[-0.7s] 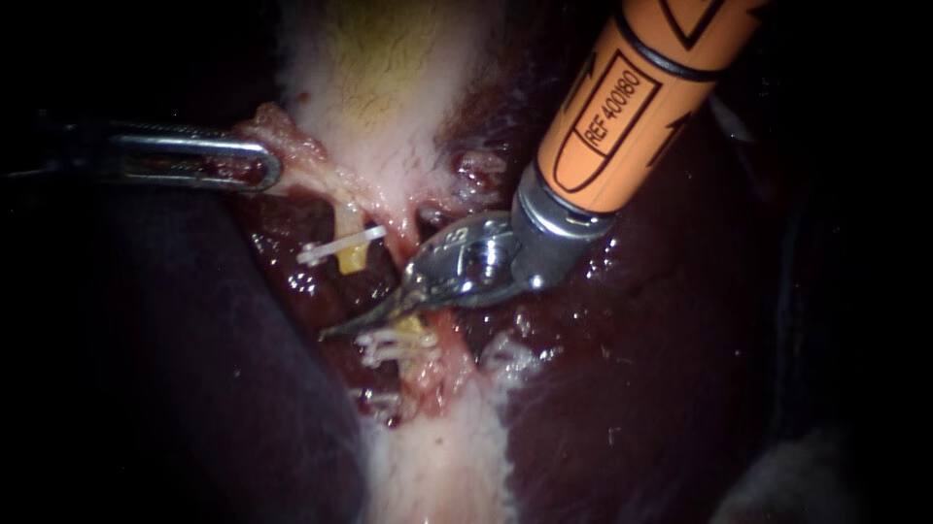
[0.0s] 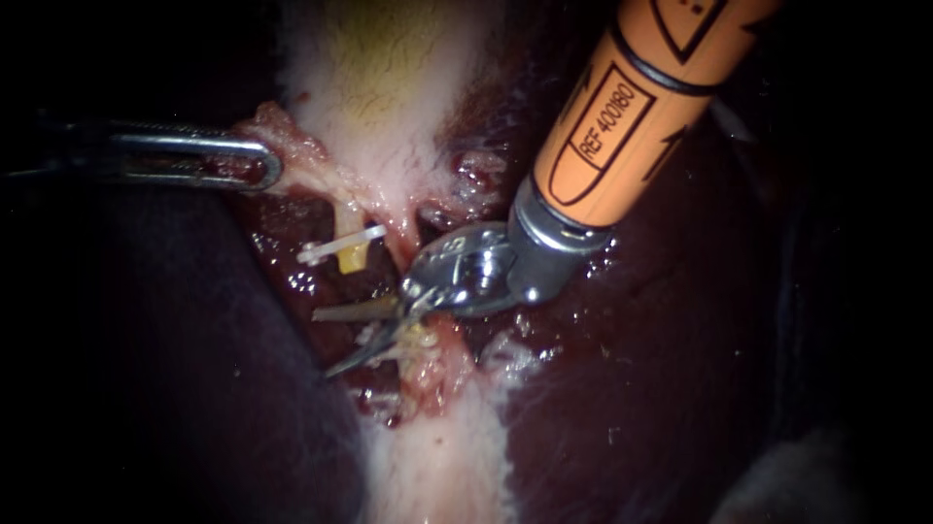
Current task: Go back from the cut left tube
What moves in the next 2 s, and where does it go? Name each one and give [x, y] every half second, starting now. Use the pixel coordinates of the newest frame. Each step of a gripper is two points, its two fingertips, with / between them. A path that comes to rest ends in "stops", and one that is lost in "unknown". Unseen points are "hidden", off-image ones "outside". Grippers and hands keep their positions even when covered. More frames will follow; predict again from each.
right gripper: [312, 314]/[325, 376] [343, 325]/[347, 396] [450, 297]/[456, 387] [538, 266]/[541, 358] [566, 255]/[574, 345]

